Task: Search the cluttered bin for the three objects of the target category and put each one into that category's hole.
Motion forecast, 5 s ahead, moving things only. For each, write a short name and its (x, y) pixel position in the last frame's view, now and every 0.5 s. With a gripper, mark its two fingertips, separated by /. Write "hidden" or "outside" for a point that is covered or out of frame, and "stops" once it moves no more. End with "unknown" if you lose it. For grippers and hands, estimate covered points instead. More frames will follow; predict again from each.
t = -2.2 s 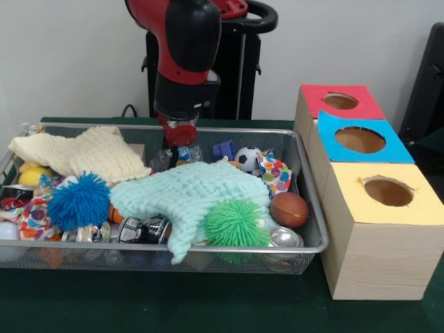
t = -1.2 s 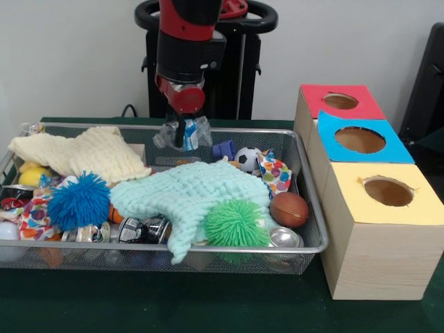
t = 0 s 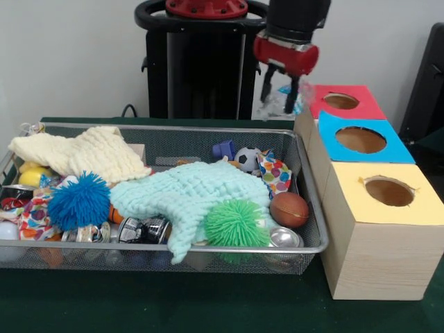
crushed clear plastic bottle: (287, 99) (322, 89) (315, 88) (327, 78) (342, 72) (343, 75) (335, 85) (331, 99) (332, 107) (336, 106) (336, 105)
gripper: (280, 108)/(264, 101) (319, 94)/(302, 89) (302, 96)/(289, 91) (321, 83)/(307, 79) (333, 78)/(319, 74) (335, 80)/(321, 76) (324, 93)/(309, 88) (317, 108)/(303, 103) (326, 116)/(311, 111) stops

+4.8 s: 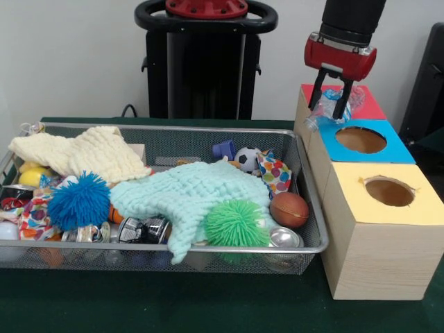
crushed clear plastic bottle: (335, 106) (338, 104) (345, 83) (342, 83) (335, 104) (343, 109) (351, 108) (363, 107) (365, 111) (365, 119) (369, 127)
gripper: (326, 114)/(312, 108) (329, 110)/(314, 105) (339, 86)/(323, 82) (331, 91)/(315, 87) (324, 113)/(308, 109) (335, 116)/(320, 112) (343, 114)/(327, 110) (356, 113)/(340, 109) (355, 118)/(340, 114) (356, 125)/(340, 121) (367, 128)/(343, 122)

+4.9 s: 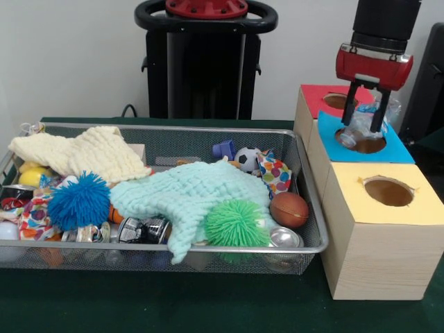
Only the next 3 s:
crushed clear plastic bottle: (370, 123) (364, 142) hidden hidden hidden hidden hidden
gripper: (366, 128)/(344, 122) (363, 129)/(337, 123) (361, 130)/(336, 123) (347, 130)/(322, 123) (265, 130)/(244, 124) (238, 123)/(218, 117) (215, 93)/(196, 89)

